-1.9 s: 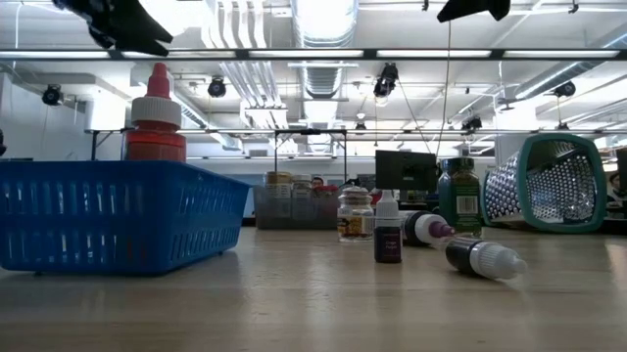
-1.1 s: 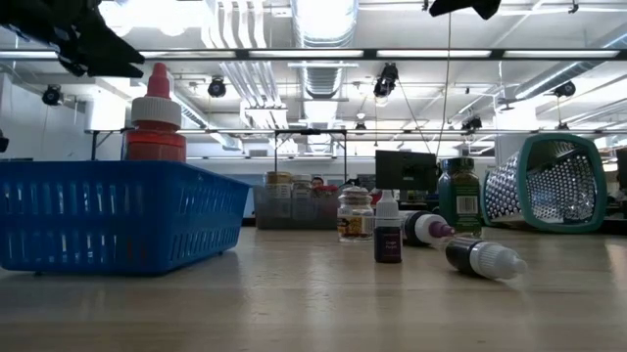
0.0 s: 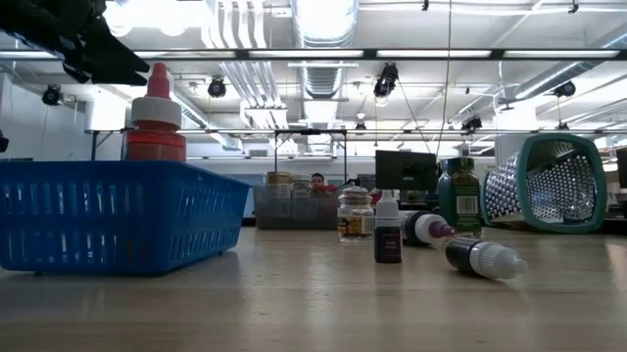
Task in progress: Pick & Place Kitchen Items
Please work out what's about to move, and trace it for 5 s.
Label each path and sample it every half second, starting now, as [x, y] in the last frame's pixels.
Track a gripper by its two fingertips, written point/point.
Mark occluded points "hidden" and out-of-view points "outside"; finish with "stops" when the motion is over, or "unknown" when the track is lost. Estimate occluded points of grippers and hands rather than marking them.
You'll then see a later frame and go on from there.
small dark dropper bottle with white cap: [388, 229] [388, 229] [388, 229] [388, 229] [388, 229] [388, 229] [388, 229] [388, 229] [389, 228] [386, 150] [385, 82]
robot's left gripper: [153, 92]/[155, 83] [153, 92]/[155, 83] [153, 92]/[156, 83] [153, 91]/[156, 83] [153, 91]/[157, 83] [153, 91]/[157, 83] [154, 96]/[158, 88] [154, 96]/[158, 88] [154, 97]/[157, 88] [155, 98]/[154, 84] [169, 96]/[153, 64]
robot's right gripper: outside [465, 12]/[465, 14] [523, 24]/[527, 47] [465, 150]/[488, 163] [394, 165]/[436, 176] [384, 224]/[422, 223] [371, 258]/[412, 252] [377, 260]/[405, 256] [386, 259]/[396, 258] [386, 218]/[393, 218] [387, 72]/[390, 80]

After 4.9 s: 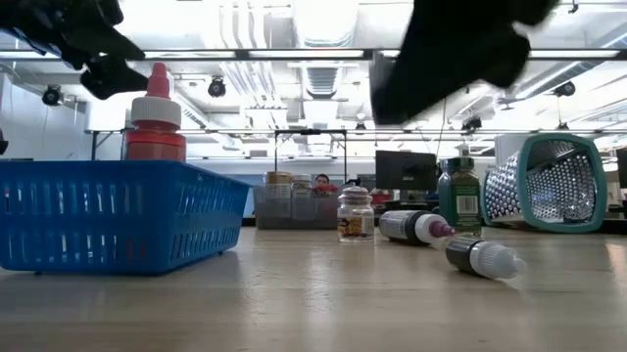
small dark dropper bottle with white cap: [384, 88] [387, 58] [391, 28] [390, 8] [384, 4] [381, 2] [380, 1] [379, 1] [378, 1] [377, 1] [344, 10]
robot's left gripper: [162, 102]/[150, 75] [204, 85]/[183, 46] [253, 64]/[232, 14] [312, 46]/outside [348, 26]/outside [368, 12]/outside [378, 8]/outside [378, 7]/outside outside outside [355, 1]/outside
robot's right gripper: [385, 108]/[390, 114] [400, 31]/[401, 43] [395, 24]/[394, 34] [393, 32]/[393, 37] [386, 21]/[386, 26] [384, 20]/[384, 25] [382, 21]/[382, 26] [382, 21]/[382, 25] [381, 22]/[381, 26] [380, 21]/[381, 27] [392, 17]/[397, 36]

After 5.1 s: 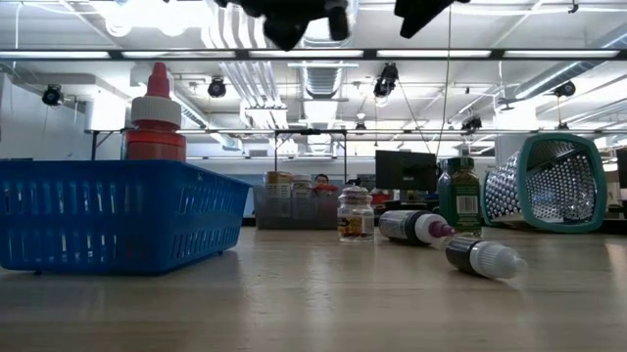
small dark dropper bottle with white cap: [336, 13] [254, 15] [205, 82] [201, 110] [196, 138] [192, 166] hidden hidden hidden hidden hidden
blue plastic basket: [118, 215] [118, 215] [118, 215] [118, 215] [118, 215] [118, 215] [118, 215] [129, 215] stops
robot's left gripper: [338, 5]/outside [260, 11]/[253, 1] [216, 80]/[207, 72] [200, 82]/[188, 74] [197, 114]/[183, 110] [208, 163]/[194, 161] [230, 193]/[218, 191] [234, 198]/[224, 196] [236, 196]/[226, 194] [235, 201]/[219, 198] [239, 184]/[222, 179]
robot's right gripper: [401, 17]/[406, 37] [426, 48]/[431, 62] [445, 93]/[453, 97] [442, 71]/[450, 82] [439, 50]/[443, 67] stops

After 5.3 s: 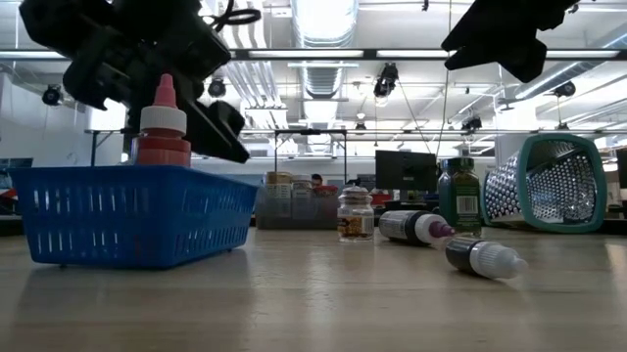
robot's left gripper: [244, 157]/[227, 149] [238, 85]/[221, 71] [226, 12]/outside outside outside outside outside outside outside outside outside
robot's right gripper: [443, 51]/[445, 65] [439, 31]/[440, 41] [491, 15]/[491, 24] outside outside outside outside outside outside outside outside

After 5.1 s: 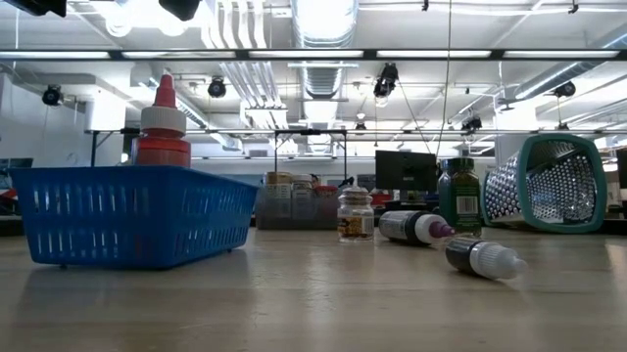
small orange dropper bottle: hidden hidden hidden hidden hidden [340, 106] [310, 143] [286, 203] [284, 219] stops
robot's right gripper: outside outside outside outside [447, 83]/[448, 91] [358, 110]/[360, 115] [295, 153]/[297, 155] [278, 221]/[282, 222] [276, 231]/[282, 232] [282, 223]/[291, 224] [310, 119]/[315, 126]

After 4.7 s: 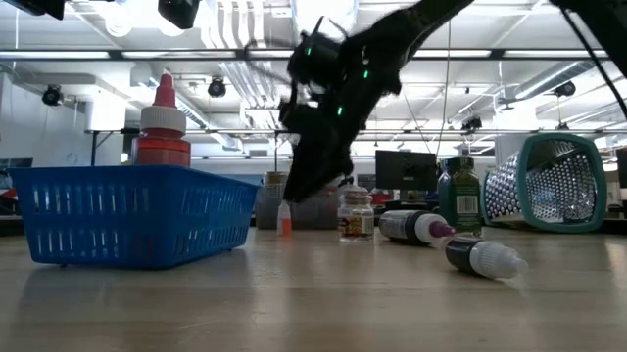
green spice jar: [459, 198] [459, 198] [459, 198] [459, 198] [459, 198] [459, 198] [459, 198] [458, 198] [460, 198] [460, 198] [432, 171]
robot's left gripper: outside outside [229, 59]/[220, 48] [235, 110]/[227, 103] [228, 106]/[220, 98] [221, 113]/[214, 104] stops
robot's right gripper: [285, 193]/[294, 197] [341, 69]/[345, 79] [411, 64]/[416, 69] [448, 96]/[453, 98] [458, 97]/[469, 101] [451, 126]/[481, 130] [435, 160]/[470, 166] [436, 172]/[468, 176] [440, 174]/[465, 177] [442, 175]/[464, 178] [419, 150]/[439, 154]

